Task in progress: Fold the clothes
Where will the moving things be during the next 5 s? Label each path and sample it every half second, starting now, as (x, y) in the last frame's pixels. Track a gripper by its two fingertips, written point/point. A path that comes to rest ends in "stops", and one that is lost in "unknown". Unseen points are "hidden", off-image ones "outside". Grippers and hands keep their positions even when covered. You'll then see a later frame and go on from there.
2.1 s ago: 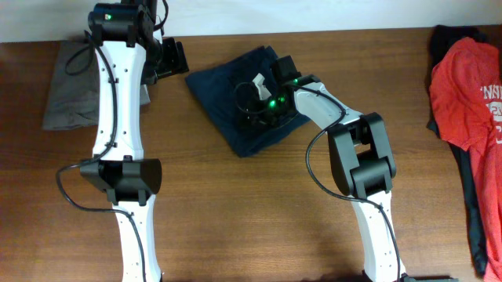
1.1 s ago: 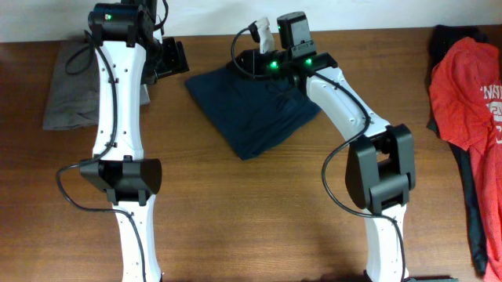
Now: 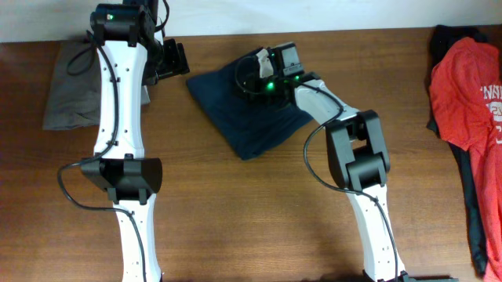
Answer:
folded navy blue shorts: (254, 102) (254, 102) (257, 102) (261, 102) (265, 102) (272, 98) (280, 93) (266, 85) (232, 67) (201, 57) (166, 60)
robot's left gripper: (156, 80)/(185, 71) (157, 79)/(186, 70) (160, 81)/(188, 72) (185, 92)/(212, 85) (218, 126)/(238, 116) (231, 109)/(250, 101) (238, 96)/(250, 88) (243, 90)/(244, 90) (198, 56)/(199, 56) (169, 47)/(170, 47) (140, 47)/(140, 46)
robot's right gripper: (234, 90)/(241, 92) (264, 79)/(270, 83) (277, 111)/(282, 116) (287, 59)/(302, 66) (307, 65)/(330, 73) (307, 66)/(330, 74) (307, 68)/(330, 76) (309, 70)/(335, 79) (312, 73)/(338, 81) stops

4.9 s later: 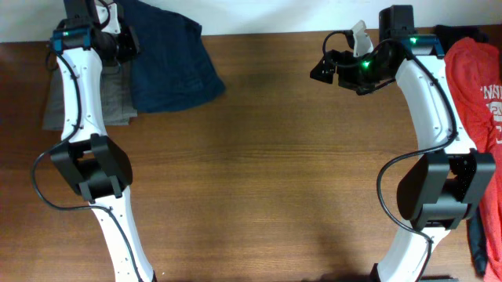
folded navy blue shorts: (169, 60) (145, 62) (129, 60) (120, 55) (107, 50) (96, 49) (93, 54) (92, 59) (91, 64) stops
robot's left gripper: (141, 48)/(142, 48) (113, 50)/(114, 50) (90, 51)/(91, 51) (87, 41)/(87, 41) (76, 29)/(77, 29) (61, 31)/(62, 31) (40, 48)/(58, 43) (39, 66)/(73, 56) (76, 82)/(76, 82) (83, 99)/(83, 99) (78, 102)/(78, 102)
robot's right gripper: (312, 75)/(339, 83) (312, 78)/(339, 86) (312, 79)/(339, 87) (312, 79)/(339, 87) (312, 79)/(339, 87) (312, 80)/(339, 88) (312, 81)/(339, 90) (312, 81)/(339, 90) (312, 81)/(339, 90) (309, 83)/(336, 90) (306, 83)/(333, 90)

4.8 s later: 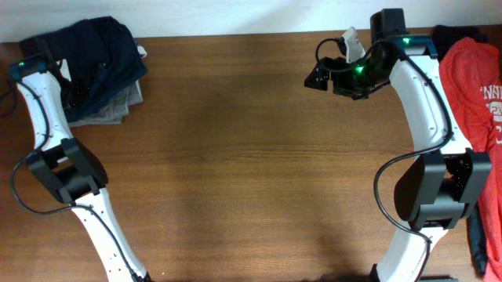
robot's left gripper: (83, 106)/(83, 106) (74, 68)/(75, 68) (119, 71)/(121, 71) (118, 68)/(118, 68) (75, 4)/(81, 3) (67, 21)/(72, 19) (77, 60)/(81, 59) (54, 28)/(57, 27) (71, 69)/(75, 67) (66, 44)/(70, 43) (120, 21)/(164, 23)
robot's right gripper: (306, 84)/(333, 90) (306, 83)/(333, 89) (306, 83)/(333, 90) (306, 83)/(333, 89) (306, 83)/(333, 89) (306, 85)/(333, 92) (306, 85)/(333, 92) (306, 85)/(333, 92) (306, 88)/(333, 95) (306, 82)/(333, 90) (311, 91)/(337, 101)

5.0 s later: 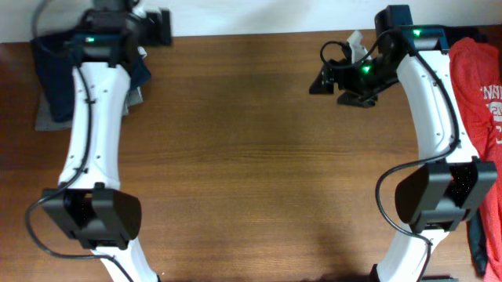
robot's left gripper: (120, 21)/(164, 23) (179, 46)/(219, 56) (187, 47)/(226, 58) stops
robot's right gripper: (311, 91)/(337, 101) (332, 121)/(360, 124) (327, 156)/(374, 154) (335, 151)/(384, 150) (335, 148)/(383, 147) (351, 120)/(400, 122) (367, 166)/(410, 171) (360, 172)/(400, 173) (365, 162)/(407, 162) (359, 169)/(399, 171) (360, 169)/(399, 171)

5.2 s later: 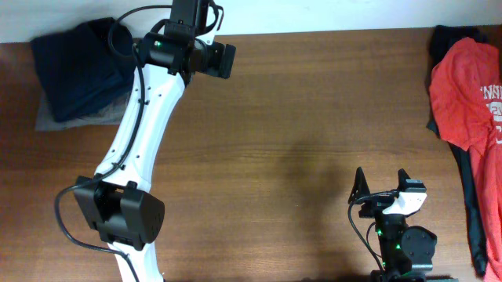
robot's left gripper: (187, 48)/(226, 58) (179, 58)/(218, 70) (182, 86)/(222, 96) (164, 139)/(205, 146) (141, 167)/(183, 168) (138, 179)/(179, 179) (132, 181)/(174, 180) (128, 180)/(171, 179) stops

